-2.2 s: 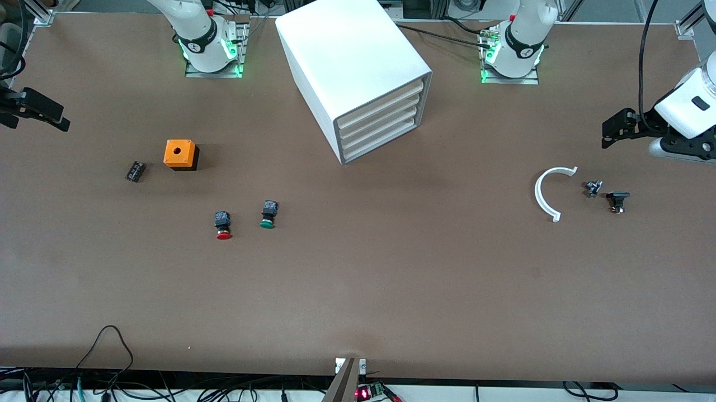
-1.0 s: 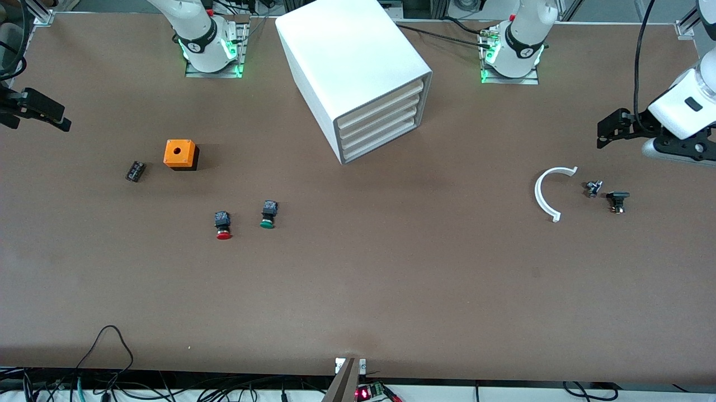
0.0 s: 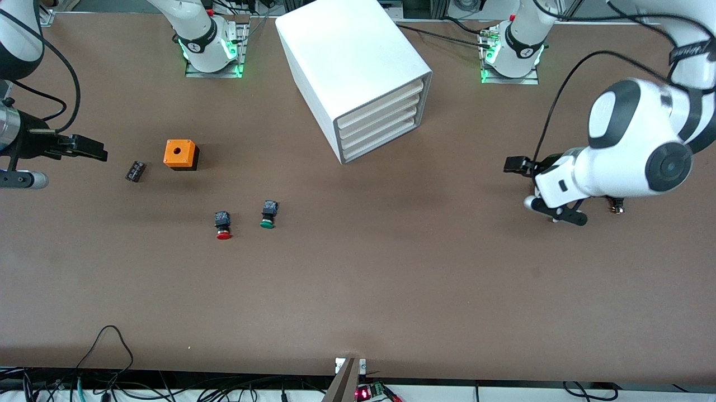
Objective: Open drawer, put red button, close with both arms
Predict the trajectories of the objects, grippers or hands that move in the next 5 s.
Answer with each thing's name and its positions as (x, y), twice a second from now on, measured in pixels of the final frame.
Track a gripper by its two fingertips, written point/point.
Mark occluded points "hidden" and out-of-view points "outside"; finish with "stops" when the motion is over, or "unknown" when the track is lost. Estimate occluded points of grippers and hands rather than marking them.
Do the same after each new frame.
red push button: (223, 226) (223, 226) (223, 226) (223, 226) (223, 226) (223, 226) (223, 226) (223, 226) (223, 227) (223, 233) (220, 243)
white drawer: (366, 89) (366, 89) (366, 89) (366, 89) (369, 96) (385, 125) (395, 140) stops
robot's left gripper: (507, 168)/(539, 179) (453, 158)/(473, 165) (405, 134)/(420, 141) (381, 115)/(395, 122) (381, 113)/(386, 115) (407, 158)/(410, 159) (417, 174)/(428, 177) (484, 209)/(498, 212) (539, 200)/(561, 208) (593, 178)/(628, 191) (596, 171)/(637, 181)
robot's right gripper: (62, 155)/(104, 157) (108, 180)/(147, 179) (142, 202)/(179, 200) (169, 213)/(202, 212) (201, 216)/(232, 214) (204, 216)/(234, 210) (206, 217)/(235, 210) (202, 218)/(231, 212) (215, 218)/(231, 214) (217, 225)/(229, 222) (214, 234)/(228, 230)

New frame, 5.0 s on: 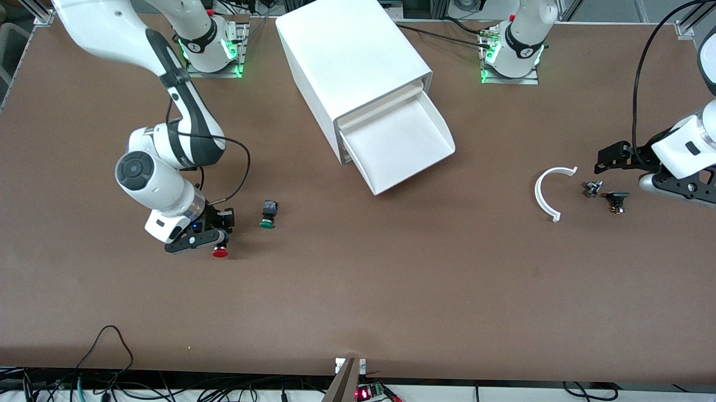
red push button: (220, 242) (232, 241) (274, 217) (327, 187) (369, 161) (387, 147) (394, 144) stops
robot's left gripper: (597, 171)/(638, 182) (587, 169)/(631, 176) (574, 168)/(620, 174) (578, 169)/(625, 175) (576, 170)/(622, 176) (576, 170)/(622, 176) (576, 170)/(622, 176) (575, 171)/(621, 177) (575, 171)/(620, 177) (563, 184)/(607, 191) (474, 207)/(509, 207)
robot's right gripper: (214, 234)/(228, 230) (222, 234)/(237, 227) (261, 219)/(272, 205) (308, 196)/(315, 180) (359, 170)/(357, 156) (374, 165)/(368, 153) (383, 161)/(376, 149) (389, 157)/(382, 146) (391, 160)/(382, 142) (373, 187)/(367, 158) (292, 222)/(318, 195)

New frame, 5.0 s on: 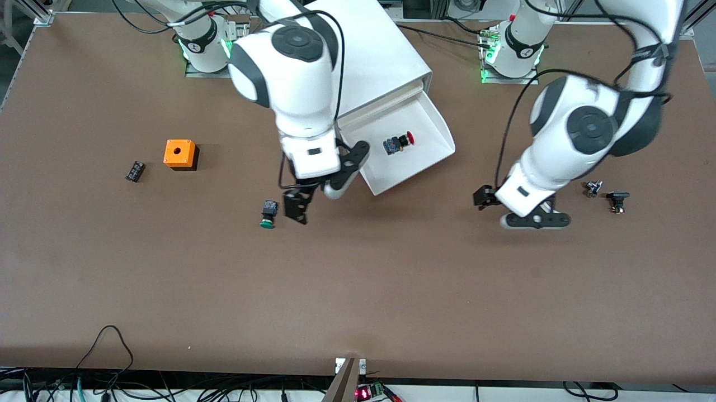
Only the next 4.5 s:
red push button: (398, 143) (398, 143) (397, 141) (385, 122) (379, 112) hidden hidden hidden hidden hidden
white drawer: (395, 140) (395, 140) (393, 137) (379, 115) (369, 97) (366, 89) stops
robot's left gripper: (479, 207)/(515, 206) (429, 200)/(460, 195) (410, 180)/(440, 178) (392, 154)/(421, 155) (383, 141)/(412, 143) (380, 132)/(409, 135) (395, 147)/(425, 147) (471, 201)/(501, 191) (542, 191)/(579, 188) (606, 166)/(650, 169)
robot's right gripper: (299, 222)/(322, 194) (236, 191)/(280, 187) (131, 177)/(172, 191) (84, 168)/(125, 181) (67, 161)/(108, 167) (72, 146)/(113, 151) (62, 142)/(105, 143) (57, 136)/(101, 138) (55, 133)/(99, 136) (52, 130)/(96, 132)

